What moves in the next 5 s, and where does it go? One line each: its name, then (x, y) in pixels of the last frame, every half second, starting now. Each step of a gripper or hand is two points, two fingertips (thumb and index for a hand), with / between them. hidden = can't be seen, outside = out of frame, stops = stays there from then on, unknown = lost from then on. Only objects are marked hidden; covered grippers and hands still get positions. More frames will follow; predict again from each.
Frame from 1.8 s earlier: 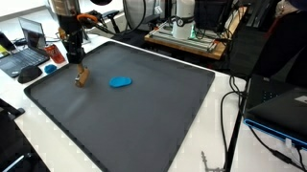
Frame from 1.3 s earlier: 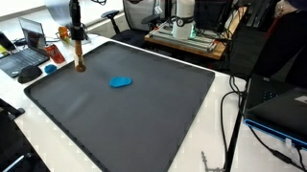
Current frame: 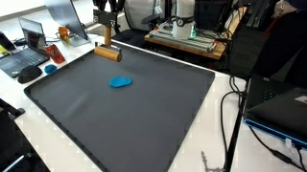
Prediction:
wooden roller: (108, 48) (121, 59) (127, 66) (125, 70) (121, 72) (120, 75) stops
human hand: outside outside (294, 8)/(286, 10) (278, 10)/(273, 18) (270, 13)/(265, 22) (270, 14)/(264, 22) (269, 15)/(264, 25) (271, 17)/(265, 27) (267, 16)/(261, 26) (262, 15)/(256, 25) (260, 15)/(253, 24)
gripper: (103, 21)/(112, 24) (117, 34)/(128, 36) (122, 44)/(132, 45) (117, 50)/(128, 50) (109, 53)/(119, 52) (109, 58)/(119, 57) stops

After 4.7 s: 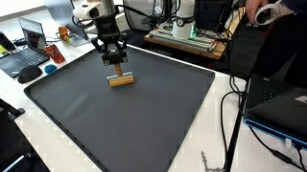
wooden roller: (120, 77) (120, 75) (119, 72) (119, 71) (119, 71) (120, 72) (120, 74) (120, 75) (120, 77) stops
human hand: (260, 14)/(254, 24) (259, 15)/(252, 25) (258, 16)/(251, 25) (265, 16)/(259, 26) (270, 17)/(264, 27) (269, 19)/(263, 30) (263, 20)/(256, 30) (261, 18)/(255, 29) (259, 17)/(253, 27) (257, 16)/(250, 25) (255, 15)/(249, 24)

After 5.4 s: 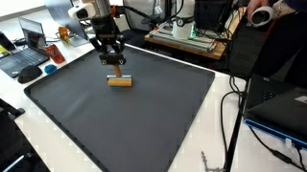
wooden roller: (119, 79) (121, 76) (122, 73) (123, 70) (124, 68) (123, 67) (117, 65) (116, 67) (118, 76) (116, 78) (115, 79)
human hand: (256, 15)/(250, 23) (256, 14)/(250, 23) (257, 14)/(251, 22) (258, 13)/(251, 21) (261, 1)/(256, 7) outside outside (274, 8)/(268, 16) (270, 7)/(264, 16) (266, 9)/(259, 18) (262, 10)/(256, 20)
gripper: (109, 60)/(118, 60) (110, 60)/(119, 60) (110, 58)/(120, 58) (114, 54)/(122, 54) (114, 53)/(122, 52) (112, 51)/(120, 51) (106, 47)/(114, 48) (104, 46)/(113, 46) (109, 56)/(117, 57) (107, 59)/(115, 60) (107, 59)/(115, 60)

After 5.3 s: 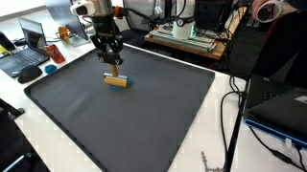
wooden roller: (115, 79) (116, 78) (117, 77) (117, 76) (118, 74) (120, 72) (122, 70) (118, 67) (114, 65) (113, 66) (115, 74)
human hand: (261, 11)/(255, 20) (260, 11)/(254, 20) (260, 11)/(253, 19) (260, 11)/(253, 18) (260, 11)/(254, 19) (262, 10)/(255, 18) (264, 6)/(259, 13) (268, 4)/(262, 10) (271, 3)/(266, 8) (272, 3)/(267, 7) (269, 4)/(264, 11)
gripper: (107, 59)/(116, 60) (107, 58)/(116, 60) (108, 58)/(117, 59) (108, 57)/(117, 58) (109, 56)/(118, 56) (111, 54)/(119, 55) (112, 53)/(121, 54) (111, 52)/(120, 52) (104, 43)/(112, 44) (102, 45)/(111, 46) (106, 56)/(115, 57)

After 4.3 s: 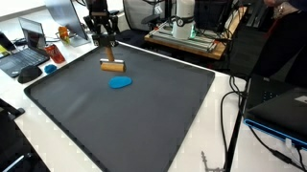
wooden roller: (112, 64) (114, 72) (117, 80) (117, 79) (117, 78) (118, 77) (119, 75) (120, 73) (120, 72) (120, 72) (118, 77)
human hand: (273, 2)/(268, 6) (270, 4)/(265, 10) (267, 6)/(262, 14) (266, 6)/(261, 14) (265, 7)/(260, 14) (265, 7)/(259, 14) (266, 7)/(260, 15) (266, 8)/(260, 15) (268, 8)/(263, 16) stops
gripper: (102, 42)/(111, 43) (105, 53)/(114, 54) (109, 60)/(117, 60) (109, 59)/(118, 60) (109, 58)/(118, 59) (110, 58)/(119, 58) (110, 56)/(119, 56) (111, 55)/(120, 55) (112, 54)/(121, 54) (111, 54)/(120, 55) (110, 58)/(120, 58)

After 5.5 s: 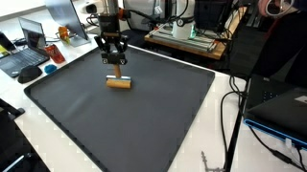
wooden roller: (118, 80) (119, 78) (120, 76) (120, 74) (121, 71) (121, 69) (120, 67) (118, 67) (117, 69) (118, 72) (119, 74)
human hand: (269, 8)/(264, 16) (267, 6)/(262, 14) (266, 5)/(260, 12) (265, 6)/(259, 14) (265, 7)/(259, 14) outside outside outside (278, 3)/(273, 9) (274, 4)/(269, 10) (270, 5)/(265, 12)
gripper: (111, 60)/(120, 61) (111, 59)/(120, 60) (111, 57)/(121, 57) (112, 55)/(121, 56) (113, 54)/(122, 54) (113, 52)/(122, 52) (112, 50)/(121, 50) (109, 46)/(118, 46) (108, 48)/(117, 48) (112, 55)/(121, 55) (113, 57)/(122, 57)

